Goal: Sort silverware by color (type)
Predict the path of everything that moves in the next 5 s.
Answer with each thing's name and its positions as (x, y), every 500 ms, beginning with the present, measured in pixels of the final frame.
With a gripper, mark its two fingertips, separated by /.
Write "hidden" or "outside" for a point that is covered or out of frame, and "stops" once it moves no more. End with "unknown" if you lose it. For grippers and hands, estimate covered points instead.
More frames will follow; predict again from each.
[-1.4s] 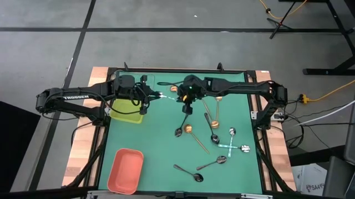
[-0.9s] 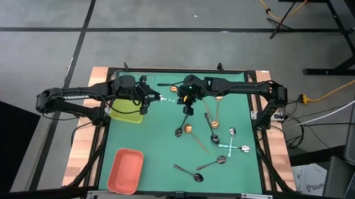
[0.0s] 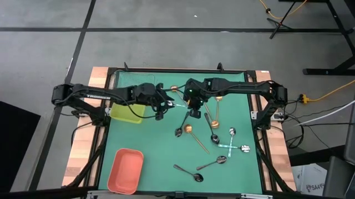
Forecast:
silver spoon with light blue handle: (182, 106) (182, 108) (182, 110) (182, 113) (182, 114) (182, 114) (182, 114) (183, 113) (183, 113) (183, 112) (177, 102)
robot's left gripper: (175, 101)/(175, 107) (181, 105)/(181, 110) (182, 105)/(182, 110) (182, 108)/(182, 113) (179, 110)/(179, 115) (179, 110)/(179, 115) (179, 112)/(179, 113) stops
robot's right gripper: (189, 108)/(189, 108) (190, 109)/(190, 109) (190, 113)/(190, 113) (189, 115)/(189, 115) (189, 116)/(189, 116) (189, 116)/(189, 116) (189, 115)/(189, 115) (189, 115)/(189, 115) (188, 116)/(189, 113) (194, 112)/(195, 109) (207, 106)/(207, 103)

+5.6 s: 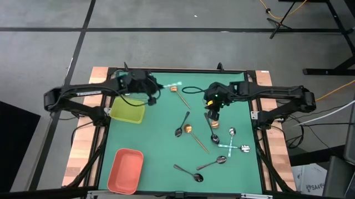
silver spoon with light blue handle: (167, 86) (150, 78) (137, 74) (135, 80) (135, 86) (136, 87) stops
robot's left gripper: (163, 86)/(163, 87) (142, 76)/(143, 77) (132, 76)/(132, 76) (131, 82)/(131, 82) (132, 86)/(132, 87) (133, 88)/(133, 88) (134, 90)/(134, 91) (134, 91)/(134, 92) (134, 91)/(134, 92) (134, 90)/(134, 93) (135, 87)/(135, 88)

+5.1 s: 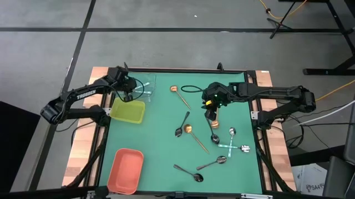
robot's left gripper: (134, 86)/(135, 88) (134, 81)/(134, 83) (138, 83)/(138, 85) (145, 91)/(145, 92) (149, 97)/(149, 99) (150, 100)/(150, 102) stops
robot's right gripper: (202, 107)/(203, 104) (202, 107)/(203, 104) (202, 108)/(203, 104) (202, 108)/(203, 104) (202, 107)/(203, 104) (215, 98)/(217, 96) (216, 96)/(219, 94) (215, 99)/(219, 97) (215, 100)/(218, 98) (214, 105)/(217, 103) (216, 104)/(219, 102)

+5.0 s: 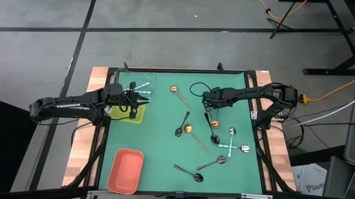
gold spoon: (218, 108) (218, 108) (218, 108) (218, 107) (214, 107) (209, 106) (205, 106) (198, 107) (191, 109) (184, 110) (186, 113)
robot's left gripper: (149, 100)/(149, 102) (149, 100)/(149, 102) (149, 100)/(149, 102) (149, 100)/(149, 102) (149, 100)/(149, 102) (149, 100)/(149, 102) (149, 100)/(149, 102) (149, 100)/(149, 102) (150, 100)/(150, 102) (150, 97)/(151, 101) (160, 99)/(160, 102)
robot's right gripper: (216, 104)/(219, 102) (216, 104)/(219, 103) (216, 105)/(219, 104) (216, 105)/(216, 105) (216, 105)/(216, 105) (215, 104)/(215, 104) (200, 104)/(200, 104) (190, 105)/(190, 105) (179, 103)/(179, 103) (178, 114)/(178, 114) (182, 118)/(182, 118)

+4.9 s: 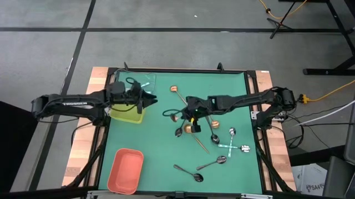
gold spoon: (186, 113) (185, 114) (183, 113) (181, 112) (180, 112) (180, 112) (180, 112) (176, 109) (160, 105) (144, 102) (135, 106)
robot's left gripper: (157, 97)/(158, 101) (168, 107)/(169, 109) (176, 115)/(176, 116) (175, 116)/(176, 118) (175, 117)/(176, 119) (176, 117)/(176, 117) (176, 117)/(176, 117) (173, 113)/(173, 114) (152, 108)/(152, 109) (137, 106)/(137, 107) (128, 108)/(129, 109)
robot's right gripper: (182, 118)/(182, 118) (181, 117)/(181, 117) (178, 116)/(178, 116) (178, 114)/(178, 114) (176, 114)/(176, 114) (176, 114)/(176, 114) (177, 115)/(176, 114) (181, 110)/(180, 106) (188, 107)/(187, 103) stops

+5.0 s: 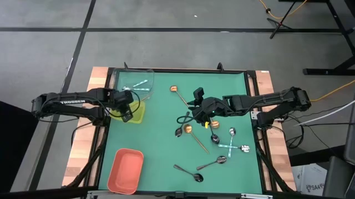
gold spoon: (135, 106) (133, 108) (131, 110) (130, 112) stops
robot's left gripper: (128, 108)/(129, 109) (125, 110)/(125, 111) (124, 111)/(125, 111) (124, 111)/(124, 112) (123, 109)/(125, 112) (123, 109)/(125, 112) (124, 109)/(126, 112) (138, 99)/(140, 102) (154, 90)/(156, 93) (161, 97)/(162, 101) (167, 105)/(168, 108)
robot's right gripper: (189, 107)/(187, 103) (189, 108)/(187, 104) (189, 108)/(187, 104) (189, 108)/(187, 104) (189, 108)/(187, 104) (189, 108)/(187, 104) (188, 108)/(188, 104) (188, 108)/(188, 103) (190, 96)/(191, 91) (198, 96)/(199, 92) (208, 104)/(207, 100)

